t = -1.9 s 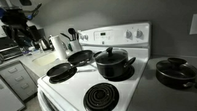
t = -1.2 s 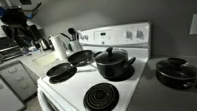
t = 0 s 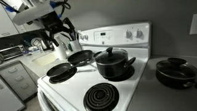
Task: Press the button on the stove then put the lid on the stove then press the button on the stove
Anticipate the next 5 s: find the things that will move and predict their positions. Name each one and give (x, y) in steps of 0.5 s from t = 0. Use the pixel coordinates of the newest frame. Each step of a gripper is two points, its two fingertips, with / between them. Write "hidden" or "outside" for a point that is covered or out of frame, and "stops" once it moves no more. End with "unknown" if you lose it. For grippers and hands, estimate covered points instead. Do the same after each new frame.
gripper: (73, 40)/(59, 46) (74, 39)/(59, 45) (83, 33)/(71, 41) (95, 40)/(84, 47) (104, 39)/(93, 45) (103, 39)/(98, 42) (103, 37)/(103, 37) (107, 37)/(107, 37) (108, 37)/(108, 37) (109, 38)/(109, 38) (110, 38)/(110, 38)

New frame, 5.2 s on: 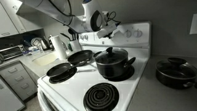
gripper: (110, 38)/(110, 38) (109, 38)/(109, 38) (100, 38)/(100, 38) (88, 40)/(88, 40) (94, 40)/(94, 40) (104, 39)/(102, 39) (111, 38)/(101, 41) (115, 40)/(103, 44) (114, 45)/(102, 46) (113, 50)/(102, 49) (115, 51)/(104, 50)

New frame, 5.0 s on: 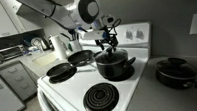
glass pot lid with black handle: (111, 56) (111, 56) (111, 56) (111, 55) (107, 48) (98, 41) (88, 40) (79, 47) (74, 56) (70, 67) (68, 76)
gripper: (115, 51)/(104, 50) (115, 53)/(104, 51) (115, 52)/(108, 51) (112, 52)/(108, 51) (109, 42)/(104, 43) (100, 34)/(95, 35) (89, 34)/(85, 35) (81, 41)/(77, 41) (75, 50)/(72, 49) (73, 63)/(69, 62) (71, 70)/(68, 68)

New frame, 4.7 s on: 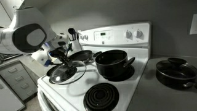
glass pot lid with black handle: (68, 72) (68, 78) (69, 85) (76, 84) (78, 83) (75, 82) (74, 82) (75, 84) stops
gripper: (72, 67)/(68, 65) (71, 73)/(68, 71) (72, 78)/(68, 77) (80, 78)/(76, 77) (81, 75)/(78, 73) (77, 75)/(74, 73) (76, 77)/(73, 75) (78, 79)/(75, 77) (79, 78)/(72, 75) (79, 66)/(70, 64) (87, 52)/(77, 54)

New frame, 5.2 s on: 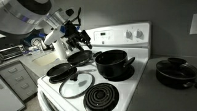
gripper: (91, 48)/(83, 51) (94, 41)/(92, 43) (99, 38)/(99, 38) (104, 39)/(104, 39) (103, 38)/(103, 38) (107, 40)/(107, 40) (109, 39)/(109, 39) (110, 38)/(110, 38) (110, 38)/(110, 38) (110, 38)/(110, 38) (101, 40)/(101, 40)

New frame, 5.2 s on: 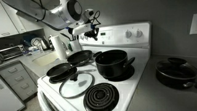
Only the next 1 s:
gripper: (97, 40)/(97, 40) (94, 40)/(92, 41) (94, 39)/(86, 41)

